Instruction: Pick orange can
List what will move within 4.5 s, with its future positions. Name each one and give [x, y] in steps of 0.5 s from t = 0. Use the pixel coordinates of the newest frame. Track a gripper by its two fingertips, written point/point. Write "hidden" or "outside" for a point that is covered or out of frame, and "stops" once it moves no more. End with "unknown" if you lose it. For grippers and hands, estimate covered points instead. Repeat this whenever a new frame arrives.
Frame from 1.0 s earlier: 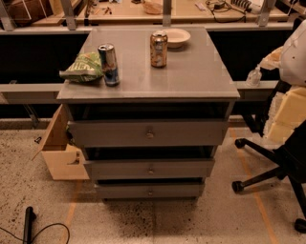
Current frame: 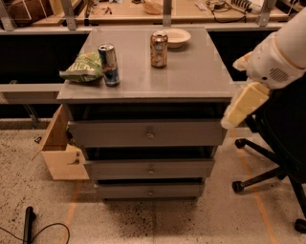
orange can: [159, 49] [159, 49] [159, 49] [159, 49] [159, 49] [159, 49] [159, 49] [158, 48] [156, 47] [156, 25]
robot gripper: [226, 124]/[235, 65] [206, 104]/[222, 57] [187, 85]/[208, 50] [172, 71]/[198, 45] [168, 69]/[193, 43] [164, 66]/[189, 41] [158, 62]/[179, 41] [151, 59]/[165, 43] [146, 54]/[151, 46] [145, 32]/[150, 24]

